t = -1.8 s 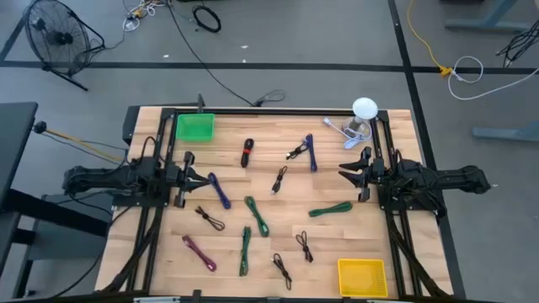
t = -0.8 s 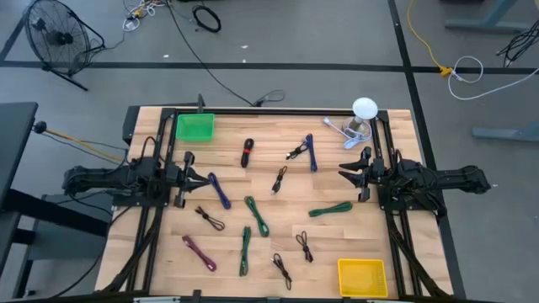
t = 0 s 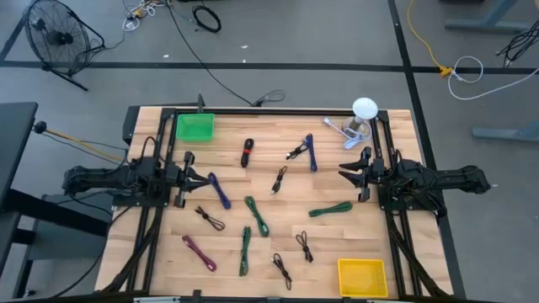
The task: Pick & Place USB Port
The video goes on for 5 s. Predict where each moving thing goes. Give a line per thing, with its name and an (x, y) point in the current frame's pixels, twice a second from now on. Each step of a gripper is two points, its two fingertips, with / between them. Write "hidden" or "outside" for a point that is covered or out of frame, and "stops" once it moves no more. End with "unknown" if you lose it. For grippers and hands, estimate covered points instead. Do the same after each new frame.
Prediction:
green cable bundle: (330, 209) (330, 209) (330, 209) (330, 209) (330, 209) (330, 209) (330, 209) (330, 209) (330, 209) (330, 208) (323, 199)
robot's left gripper: (210, 182)/(210, 184) (210, 181)/(210, 183) (210, 181)/(210, 183) (210, 172)/(210, 174) stops
robot's right gripper: (338, 172)/(339, 166) (338, 172)/(339, 166) (347, 161)/(348, 155) (358, 160)/(356, 154) (329, 198)/(327, 193) (319, 215)/(319, 210) (320, 220)/(321, 210) (321, 213)/(324, 202) (323, 215)/(325, 205) (323, 210)/(325, 204) (324, 206)/(324, 206)

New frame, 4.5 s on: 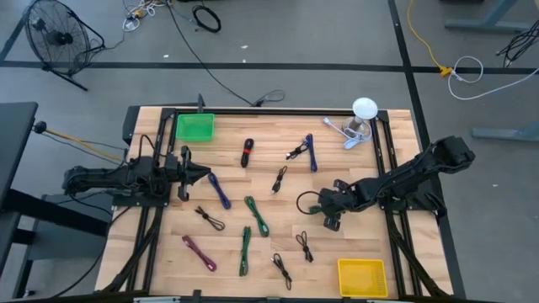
green cable bundle: (330, 208) (323, 199) (316, 190) (318, 205) (323, 226) (328, 247) (337, 260) (347, 270) (354, 276) stops
robot's left gripper: (211, 170)/(211, 171) (211, 170)/(211, 171) (210, 168)/(210, 170) (210, 168)/(210, 170) (210, 168)/(210, 170) (209, 175)/(209, 176) (208, 183)/(207, 184) (207, 187)/(207, 188) (208, 188)/(207, 189) stops
robot's right gripper: (323, 210)/(325, 204) (324, 206)/(324, 206) (311, 194)/(311, 193) (294, 185)/(294, 184) (297, 224)/(297, 223) (318, 247)/(318, 247) (336, 271)/(336, 270) (347, 277)/(347, 276) (350, 277)/(350, 276) (350, 274)/(351, 273) (349, 276)/(352, 270)

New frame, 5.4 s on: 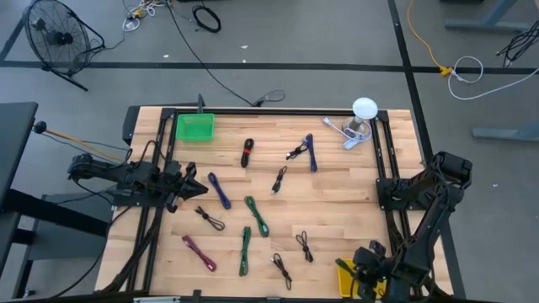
blue cable bundle: (312, 152) (312, 152) (312, 152) (312, 152) (312, 152) (312, 152) (312, 152) (311, 152) (312, 154) (318, 167) (326, 202)
robot's right gripper: (351, 275)/(353, 270) (330, 255)/(331, 250) (308, 204)/(312, 197) (308, 164)/(316, 158) (307, 160)/(317, 153) (308, 161)/(319, 154) (308, 162)/(319, 156) (314, 163)/(316, 163) (320, 163)/(320, 163) (321, 177)/(321, 177) (334, 212)/(335, 212)

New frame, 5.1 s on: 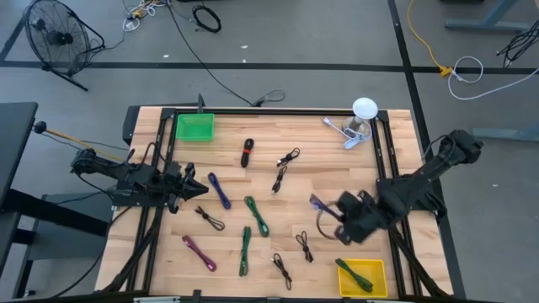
blue cable bundle: (328, 210) (343, 235) (352, 258) (353, 274) stops
robot's right gripper: (338, 220)/(338, 219) (353, 249)/(353, 249) (365, 272)/(365, 271) (366, 285)/(366, 285) (366, 289)/(366, 289) (366, 284)/(367, 283) (365, 284)/(366, 279) (342, 265)/(344, 259) (315, 220)/(318, 214) (297, 181)/(301, 176) (293, 156)/(296, 151)

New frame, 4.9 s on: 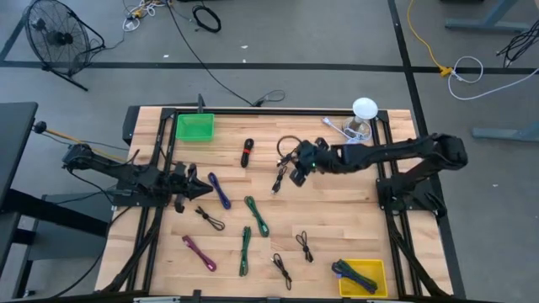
black USB cable: (289, 157) (289, 157) (289, 156) (287, 154) (287, 154) (288, 154) (289, 154) (278, 148) (255, 142) stops
robot's left gripper: (213, 189)/(213, 190) (210, 180)/(210, 182) (210, 174)/(210, 176) (210, 174)/(210, 176) (210, 174)/(210, 176) (210, 174)/(210, 176) (210, 174)/(210, 176) (211, 170)/(211, 172) (221, 158)/(221, 159) (248, 155)/(248, 158) (260, 154)/(260, 156)
robot's right gripper: (292, 161)/(296, 156) (293, 141)/(297, 137) (295, 149)/(298, 145) (290, 152)/(293, 148) (288, 151)/(290, 147) (287, 158)/(289, 154) (294, 158)/(294, 157) (284, 156)/(284, 156) (261, 148)/(261, 148) (259, 158)/(259, 158) (262, 153)/(262, 153)

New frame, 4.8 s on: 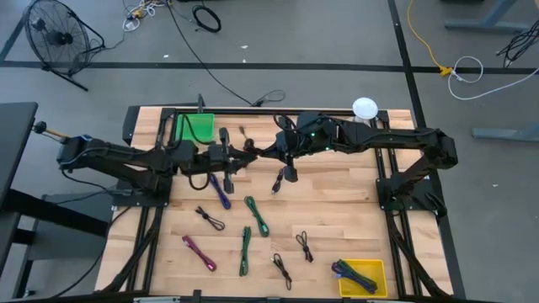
black USB cable: (252, 147) (255, 141) (260, 135) (258, 140) (256, 144) (243, 136) (208, 120) hidden hidden (197, 129) (197, 129)
robot's left gripper: (257, 154)/(258, 156) (259, 149)/(260, 152) (258, 142)/(260, 155) (262, 143)/(264, 156) (263, 146)/(264, 148) (253, 137)/(254, 139) (213, 116)/(214, 117) (196, 117)/(197, 118) (194, 123)/(195, 125) (193, 123)/(196, 127) (192, 120)/(199, 128)
robot's right gripper: (261, 156)/(261, 156) (264, 147)/(264, 147) (268, 147)/(268, 147) (265, 155)/(265, 155) (265, 156)/(265, 154) (274, 152)/(274, 145) (280, 158)/(282, 151) (280, 160)/(280, 153) (279, 160)/(279, 153) (277, 164)/(277, 157) (275, 164)/(276, 157)

